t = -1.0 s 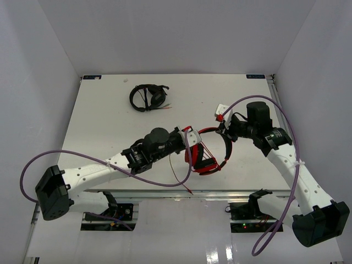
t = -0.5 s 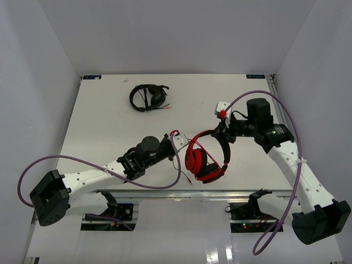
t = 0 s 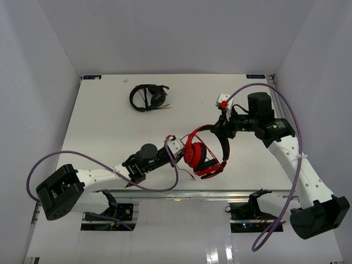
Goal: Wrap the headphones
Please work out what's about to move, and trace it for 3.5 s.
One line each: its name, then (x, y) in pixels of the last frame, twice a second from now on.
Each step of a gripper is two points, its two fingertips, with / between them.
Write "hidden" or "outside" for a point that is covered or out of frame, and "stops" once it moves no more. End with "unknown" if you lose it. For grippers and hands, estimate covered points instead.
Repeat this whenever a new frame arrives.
red headphones with cable: (207, 152) (207, 143) (207, 135) (206, 121) (206, 115) (206, 120) (207, 124) (207, 125)
robot's left gripper: (188, 148)/(189, 150) (186, 155)/(187, 156) (188, 157)/(188, 157) (192, 161)/(192, 161) (202, 165)/(202, 165) (201, 159)/(201, 159) (199, 155)/(201, 157) (185, 145)/(195, 159)
robot's right gripper: (210, 130)/(211, 128) (213, 124)/(214, 123) (214, 120)/(215, 119) (218, 111)/(218, 110) (223, 115)/(224, 115) (226, 121)/(228, 121) (221, 122)/(227, 122) (221, 117)/(236, 112)

